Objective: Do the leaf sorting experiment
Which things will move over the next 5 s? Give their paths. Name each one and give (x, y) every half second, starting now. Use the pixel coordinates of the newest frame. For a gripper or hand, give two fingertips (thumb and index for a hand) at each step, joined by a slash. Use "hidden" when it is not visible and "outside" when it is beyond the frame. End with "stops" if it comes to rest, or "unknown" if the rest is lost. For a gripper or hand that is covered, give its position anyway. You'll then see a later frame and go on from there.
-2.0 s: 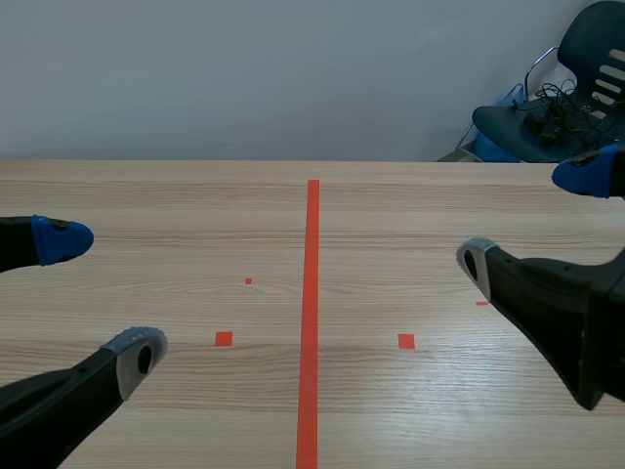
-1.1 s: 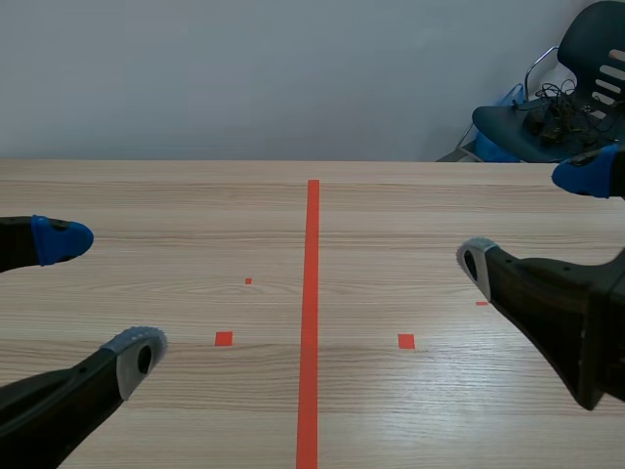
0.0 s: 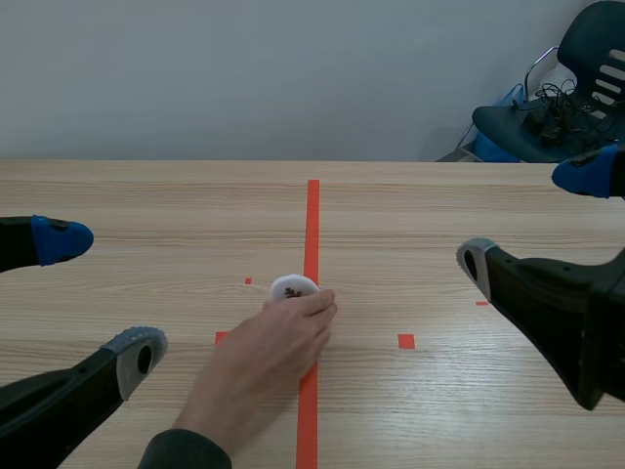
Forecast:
white leaf tile with red base: (295, 302) (307, 302) (307, 293) stops
human hand: (269, 303)/(331, 293) (284, 334)/(347, 308) (269, 325)/(346, 296) (254, 362)/(319, 335) outside outside outside outside outside outside outside
robot's left gripper: (92, 244)/(154, 328) (92, 244)/(154, 328) (92, 244)/(154, 328) (92, 244)/(154, 328) (93, 245)/(155, 329) (97, 233)/(159, 317) (97, 233)/(159, 318) (97, 233)/(159, 318) (116, 244)/(174, 320) (152, 273)/(205, 334) (197, 285)/(248, 337)

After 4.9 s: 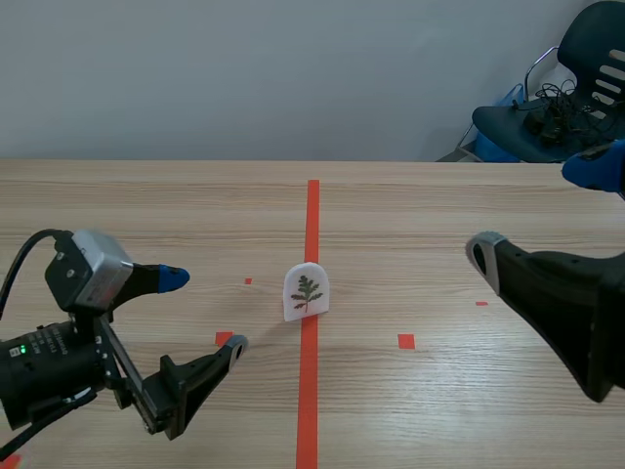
white leaf tile with red base: (307, 291) (307, 291) (307, 291) (307, 291) (307, 291) (307, 291) (307, 291) (304, 292) (176, 216) (76, 196) (18, 260)
robot's left gripper: (189, 283)/(241, 337) (230, 284)/(280, 338) (247, 270)/(298, 318) (284, 278)/(335, 326) (290, 288)/(331, 330) (302, 274)/(336, 303) (309, 276)/(326, 290) (314, 284)/(315, 285) (246, 199)/(246, 199) (65, 178)/(66, 178) (14, 250)/(15, 250)

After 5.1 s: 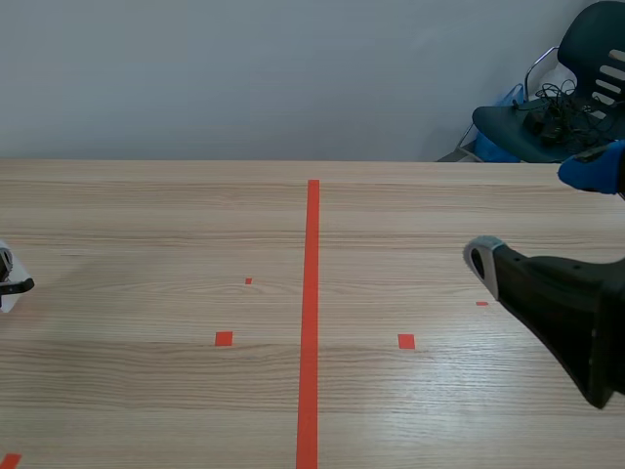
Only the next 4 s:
white leaf tile with red base: (3, 277) (8, 287) (18, 289) stops
robot's left gripper: (3, 254)/(4, 254) (13, 267)/(14, 267) outside/(40, 243) outside/(26, 115) (108, 163)/(167, 211) (116, 192)/(179, 234) (133, 205)/(186, 254) (139, 209)/(196, 250) (144, 221)/(199, 268)
robot's right gripper: (478, 255)/(559, 180) (476, 251)/(557, 179) (476, 252)/(556, 180) (476, 252)/(556, 180) (505, 234)/(588, 164) (539, 214)/outside stops

